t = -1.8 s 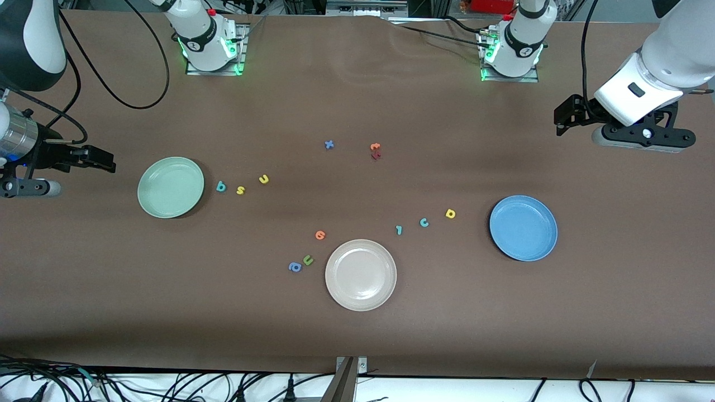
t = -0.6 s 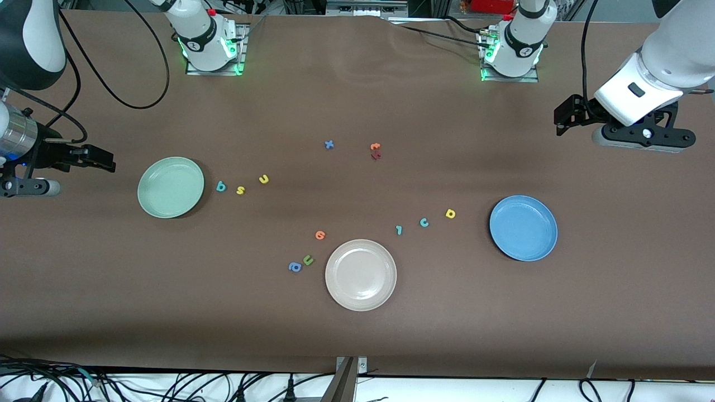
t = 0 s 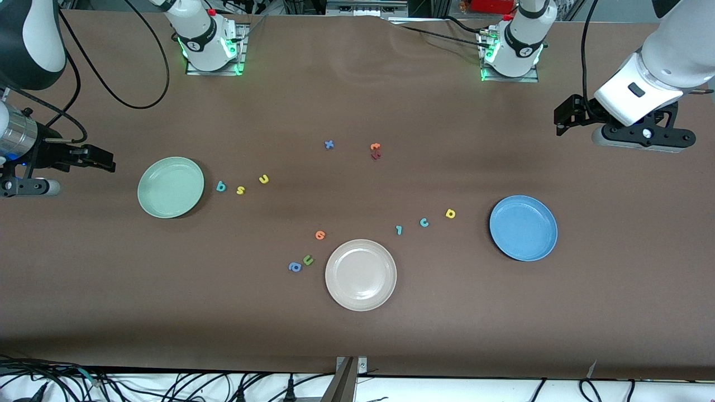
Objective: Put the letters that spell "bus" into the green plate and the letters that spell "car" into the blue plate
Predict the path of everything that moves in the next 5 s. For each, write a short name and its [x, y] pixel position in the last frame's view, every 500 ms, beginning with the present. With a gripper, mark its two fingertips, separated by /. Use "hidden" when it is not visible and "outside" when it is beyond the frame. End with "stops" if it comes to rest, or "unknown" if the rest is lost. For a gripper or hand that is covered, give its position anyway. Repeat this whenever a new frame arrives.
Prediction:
robot's left gripper: [558, 132]/[605, 137] [558, 132]/[605, 137] [558, 132]/[605, 137] [558, 132]/[605, 137] [559, 132]/[606, 137] [556, 131]/[603, 135] [555, 132]/[601, 137] [555, 132]/[601, 137] [556, 132]/[602, 137] [557, 132]/[604, 137] [537, 138]/[580, 144]
robot's right gripper: [71, 168]/[113, 168] [71, 168]/[113, 168] [72, 168]/[113, 168] [73, 167]/[114, 168] [73, 167]/[114, 168] [73, 167]/[114, 168] [73, 167]/[114, 168] [74, 167]/[115, 168] [74, 167]/[115, 168] [74, 167]/[115, 168] [93, 166]/[133, 170]

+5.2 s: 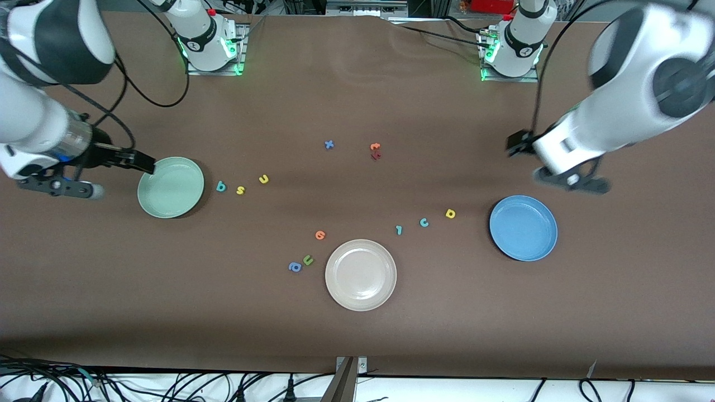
teal letter c: [423, 222] [423, 222] hidden hidden hidden hidden hidden [475, 227] [473, 241] [473, 242] hidden
robot's left gripper: [511, 152]/[551, 160] [441, 202]/[475, 210] [407, 219]/[435, 227] [408, 220]/[434, 228] [410, 212]/[433, 220] [416, 215]/[425, 219] [427, 219]/[436, 222] [490, 215]/[500, 219] [511, 216]/[521, 220] [472, 222]/[498, 235] [467, 232]/[490, 246]
robot's right gripper: [113, 164]/[152, 170] [191, 167]/[221, 183] [229, 161]/[251, 180] [253, 171]/[270, 187] [259, 172]/[272, 184] [260, 171]/[273, 183] [261, 172]/[272, 183] [261, 173]/[272, 183] [263, 177]/[268, 182] [256, 178]/[262, 183] [190, 177]/[198, 181]

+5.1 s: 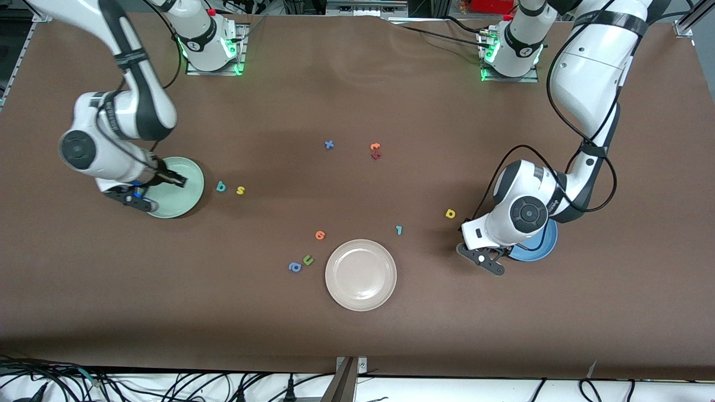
robot's left gripper: [466, 233]/[488, 246] [466, 235]/[482, 245] [471, 238]/[477, 243] [502, 239]/[508, 244] [529, 233]/[539, 241] [498, 222]/[524, 240] [450, 210]/[477, 223] [446, 206]/[470, 218] [444, 206]/[461, 214] [450, 210]/[458, 214] [493, 215]/[501, 220]
robot's right gripper: [178, 178]/[186, 181] [157, 185]/[165, 187] [145, 184]/[171, 189] [197, 174]/[223, 187] [226, 178]/[247, 192] [233, 181]/[249, 192] [236, 183]/[248, 191] [238, 185]/[249, 192] [241, 187]/[246, 191] [211, 180]/[217, 184] [164, 179]/[170, 182]

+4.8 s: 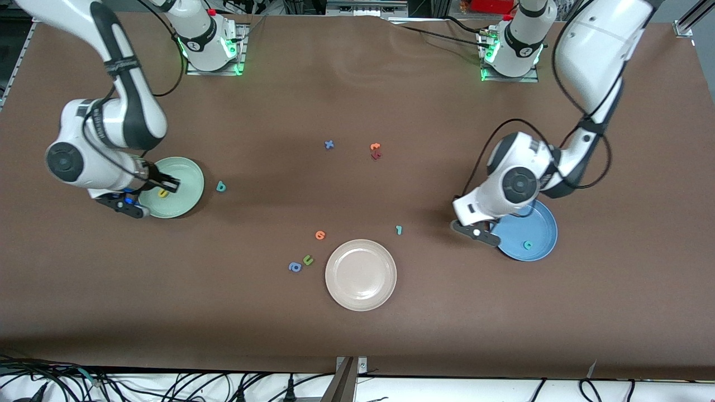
teal letter b: [221, 186] [221, 186] [221, 186] [221, 186] hidden hidden hidden hidden hidden hidden [188, 171]
teal letter r: [399, 230] [399, 230] [399, 230] [399, 230] hidden hidden hidden hidden hidden hidden [503, 229]
robot's left gripper: [462, 211]/[471, 214] [520, 218]/[533, 226] [481, 208]/[508, 224] [412, 197]/[441, 207] [389, 215]/[414, 217] [390, 221]/[405, 223] [395, 225]/[402, 226] [399, 230]/[405, 231] [452, 222]/[459, 224] [516, 221]/[523, 223] [507, 218]/[534, 227]
robot's right gripper: [172, 180]/[178, 182] [170, 179]/[177, 182] [167, 177]/[191, 186] [201, 176]/[225, 190] [212, 179]/[234, 192] [218, 183]/[234, 193] [223, 187]/[230, 191] [219, 186]/[226, 190] [182, 172]/[190, 176] [166, 161]/[174, 164] [166, 162]/[179, 166]

